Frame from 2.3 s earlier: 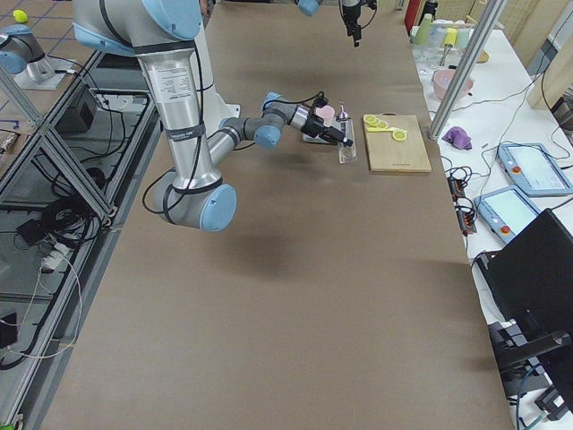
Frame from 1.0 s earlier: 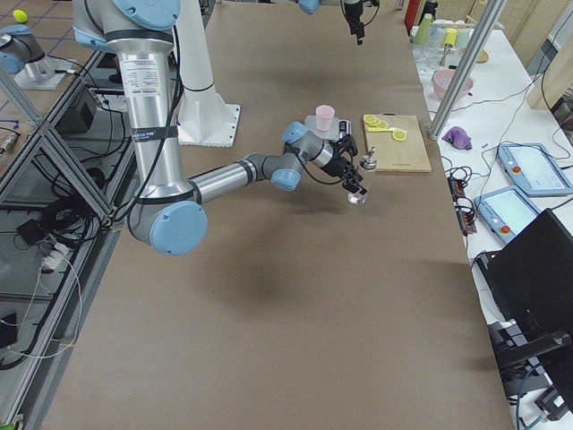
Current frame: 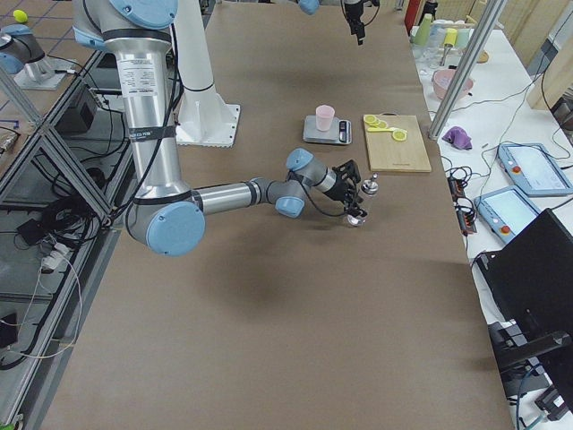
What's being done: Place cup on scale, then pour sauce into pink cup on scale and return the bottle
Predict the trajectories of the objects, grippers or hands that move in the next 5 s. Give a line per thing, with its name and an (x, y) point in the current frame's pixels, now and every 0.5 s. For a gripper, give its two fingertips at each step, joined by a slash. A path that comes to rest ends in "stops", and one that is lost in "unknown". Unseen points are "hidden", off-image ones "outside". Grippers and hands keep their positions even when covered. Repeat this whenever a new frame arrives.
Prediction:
robot's left gripper: (353, 36)/(359, 46) (353, 36)/(359, 46) (353, 36)/(359, 46) (353, 36)/(359, 46) (353, 36)/(360, 46) (353, 37)/(360, 46) (352, 38)/(359, 48) (352, 38)/(359, 48) (352, 38)/(359, 48) (353, 38)/(359, 48) (359, 25)/(362, 37)
robot's right gripper: (362, 203)/(366, 215) (363, 207)/(366, 219) (363, 207)/(366, 219) (361, 204)/(365, 222) (359, 205)/(363, 224) (350, 203)/(354, 222) (330, 191)/(334, 212) (323, 181)/(327, 205) (343, 179)/(349, 204) (354, 187)/(363, 211) (347, 225)/(359, 252)

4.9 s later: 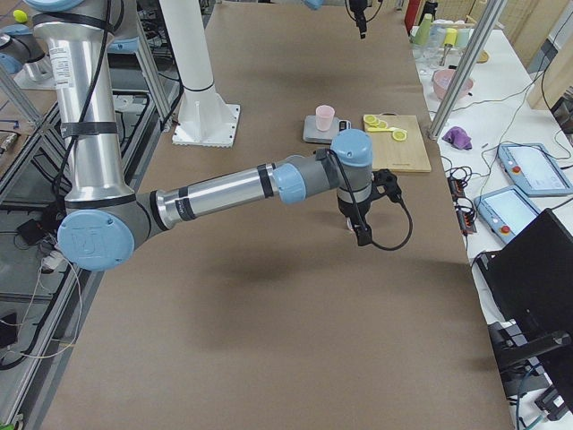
robot's left gripper: (358, 29)/(362, 40) (354, 14)/(356, 26) outside/(347, 6) outside outside outside stops
robot's right gripper: (350, 216)/(363, 241) (338, 252)/(345, 282) (329, 261)/(334, 290) (323, 262)/(327, 292) (321, 263)/(325, 293) (321, 265)/(323, 295) (321, 261)/(323, 291) (318, 259)/(318, 290) stops

